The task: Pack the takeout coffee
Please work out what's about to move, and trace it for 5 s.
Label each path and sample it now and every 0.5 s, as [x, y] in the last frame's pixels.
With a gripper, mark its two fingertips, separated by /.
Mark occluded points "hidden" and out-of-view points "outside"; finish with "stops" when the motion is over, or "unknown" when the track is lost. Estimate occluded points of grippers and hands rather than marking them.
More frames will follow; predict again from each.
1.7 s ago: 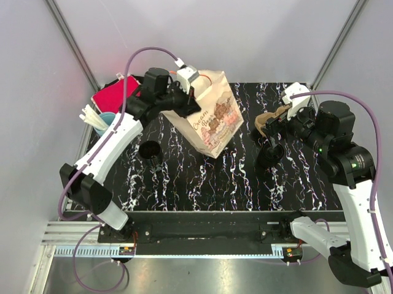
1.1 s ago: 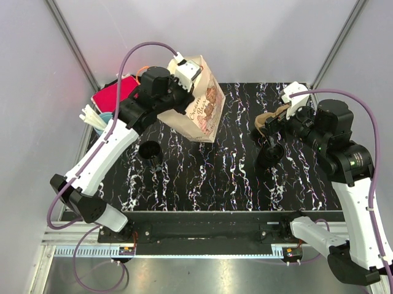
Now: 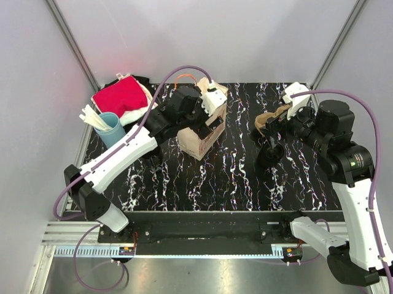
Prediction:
paper bag with orange handles: [201, 118] [201, 118] [201, 118] [201, 118] [201, 118] [201, 118] [201, 118] [201, 118] [200, 117] [198, 115] [195, 106]
robot's left gripper: [197, 107]/[212, 126] [180, 92]/[198, 110] [152, 85]/[174, 100] [164, 92]/[183, 107] [164, 93]/[183, 107] [165, 93]/[184, 108] [165, 93]/[184, 108] [150, 92]/[171, 107] [170, 91]/[186, 106] [183, 91]/[184, 91] [184, 79]/[184, 79]
robot's right gripper: [262, 127]/[283, 111] [255, 117]/[276, 102] [242, 79]/[264, 70] [226, 80]/[243, 74] [225, 91]/[240, 84] [225, 99]/[239, 90] [229, 99]/[245, 89] [246, 101]/[266, 90] [260, 124]/[282, 111] [264, 128]/[286, 116] [264, 127]/[286, 115]

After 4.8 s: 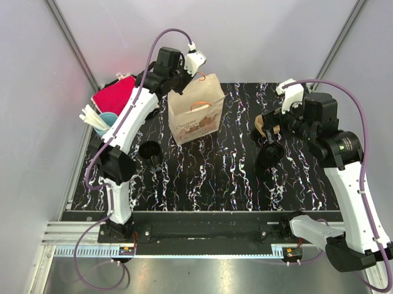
paper bag with orange handles: [196, 110] [190, 101] [173, 88] stops
robot's left gripper: [185, 83]/[185, 83] [174, 71]/[174, 71] [157, 58]/[175, 70] [123, 46]/[147, 57] [137, 119]/[155, 134] [145, 133]/[160, 148] [149, 141]/[160, 151] [154, 150]/[160, 156] [156, 153]/[159, 156] [157, 153]/[158, 155] [156, 152]/[156, 152]
robot's right gripper: [264, 127]/[286, 115] [263, 127]/[286, 115] [262, 126]/[284, 115] [261, 128]/[283, 116] [250, 149]/[267, 136] stops

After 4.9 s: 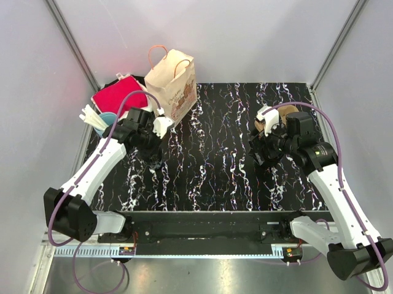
black coffee cup: [152, 152] [151, 150] [151, 150] [151, 150] [151, 150] [151, 150] [153, 150] [152, 146] [148, 136] [179, 137] [208, 144]
robot's left gripper: [157, 153]/[157, 153] [155, 149]/[155, 150] [154, 149]/[156, 151] [154, 149]/[157, 151] [155, 150]/[156, 151] [155, 149]/[155, 149] [153, 145]/[153, 145] [150, 140]/[150, 140] [150, 130]/[150, 130] [186, 128]/[186, 128] [213, 143]/[213, 143]
robot's right gripper: [249, 152]/[265, 138] [249, 152]/[265, 138] [249, 153]/[265, 138] [249, 153]/[265, 138] [249, 153]/[265, 138] [249, 153]/[265, 138] [249, 153]/[265, 138] [249, 153]/[265, 138] [250, 152]/[267, 137] [262, 141]/[283, 129] [280, 137]/[304, 130]

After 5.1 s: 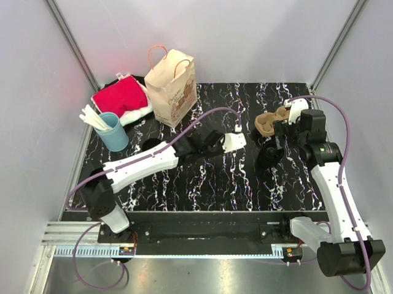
robot's left gripper: [215, 146]/[215, 146] [220, 152]/[220, 152] [221, 152]/[221, 153] [218, 143]/[223, 155] [209, 118]/[221, 138] [177, 115]/[191, 133] [179, 124]/[192, 142] [180, 124]/[193, 143] [181, 126]/[194, 145] stops
robot's right gripper: [280, 137]/[304, 131] [281, 136]/[305, 131] [281, 136]/[305, 131] [281, 136]/[304, 131] [275, 143]/[297, 137] [278, 148]/[294, 142] [275, 149]/[287, 145] [276, 148]/[286, 145] [277, 149]/[284, 147] [279, 148]/[282, 148] [280, 148]/[282, 147]

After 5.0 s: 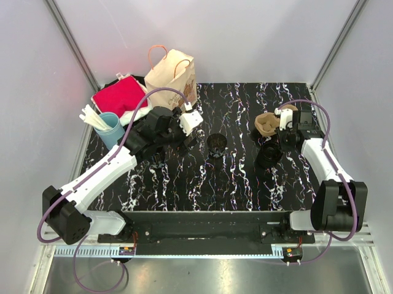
black cup lid: [271, 149] [274, 141] [261, 134] [246, 139] [238, 145] [236, 152] [235, 153] [229, 152] [217, 141] [220, 139] [222, 138]
robot's left gripper: [182, 127]/[195, 146] [183, 127]/[195, 146] [206, 133]/[210, 156] [217, 135]/[217, 158] [227, 144]/[224, 166] [229, 148]/[227, 165] [229, 158]/[228, 161] [224, 155]/[224, 159] [210, 145]/[211, 149] [219, 147]/[220, 149] [220, 142]/[220, 143]
robot's right gripper: [280, 148]/[281, 147] [284, 139]/[285, 138] [269, 132]/[270, 131] [250, 134]/[250, 134] [239, 144]/[239, 143] [237, 147]/[237, 147] [234, 149]/[236, 147] [243, 137]/[255, 123] [249, 131]/[266, 115] [238, 137]/[250, 119] [231, 137]/[239, 125]

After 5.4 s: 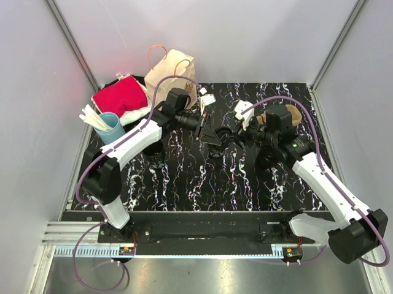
robot's left gripper: [221, 142]/[221, 143] [221, 141]/[222, 142] [221, 141]/[222, 142] [220, 141]/[223, 145] [207, 125]/[214, 138] [181, 122]/[194, 140] [177, 122]/[192, 138] stops
robot's right gripper: [228, 137]/[234, 128] [227, 135]/[231, 129] [228, 133]/[229, 131] [229, 133]/[229, 132] [234, 128]/[234, 128] [230, 129]/[230, 129] [228, 133]/[228, 133] [224, 136]/[224, 136] [222, 139]/[223, 139] [223, 134]/[223, 134] [224, 134]/[225, 134]

